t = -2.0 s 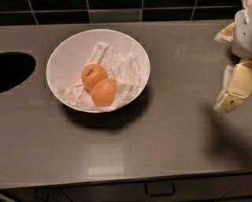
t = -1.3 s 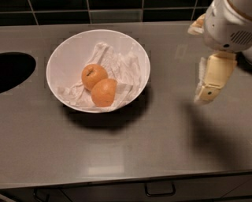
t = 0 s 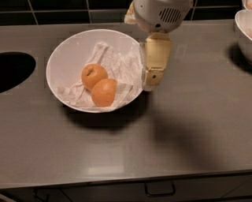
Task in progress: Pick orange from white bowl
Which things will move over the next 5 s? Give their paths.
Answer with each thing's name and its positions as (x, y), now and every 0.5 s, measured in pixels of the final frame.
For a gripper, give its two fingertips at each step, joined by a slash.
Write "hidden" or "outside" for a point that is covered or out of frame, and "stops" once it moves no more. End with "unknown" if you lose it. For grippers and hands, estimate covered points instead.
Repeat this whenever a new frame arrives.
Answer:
robot gripper: (146, 88)/(126, 21) (126, 85)/(113, 25) (119, 83)/(108, 27) (110, 86)/(110, 32) (104, 88)/(109, 36) (101, 95)/(110, 45) (96, 104)/(109, 54) (95, 103)/(110, 55) (91, 102)/(109, 56) (90, 101)/(110, 62) (91, 98)/(110, 69)

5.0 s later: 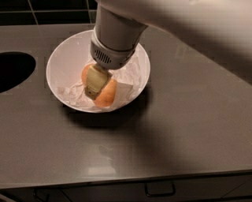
robot gripper: (91, 98)/(110, 69) (93, 98)/(111, 72) (94, 98)/(111, 75) (94, 100)/(111, 77) (95, 102)/(111, 80) (95, 103)/(111, 81) (96, 104)/(111, 82) (96, 104)/(111, 83) (98, 105)/(112, 83) stops

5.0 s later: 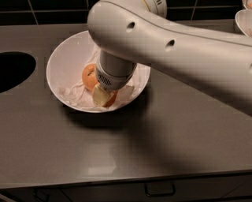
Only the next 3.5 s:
orange: (105, 93) (105, 93) (105, 93) (105, 93) (106, 92) (107, 85) (107, 78) (106, 74)
robot gripper: (99, 105)/(113, 84) (99, 105)/(113, 84) (99, 105)/(113, 84) (99, 105)/(113, 83) (100, 105)/(113, 82) (99, 98)/(115, 75) (98, 92)/(115, 69) (98, 89)/(115, 65)

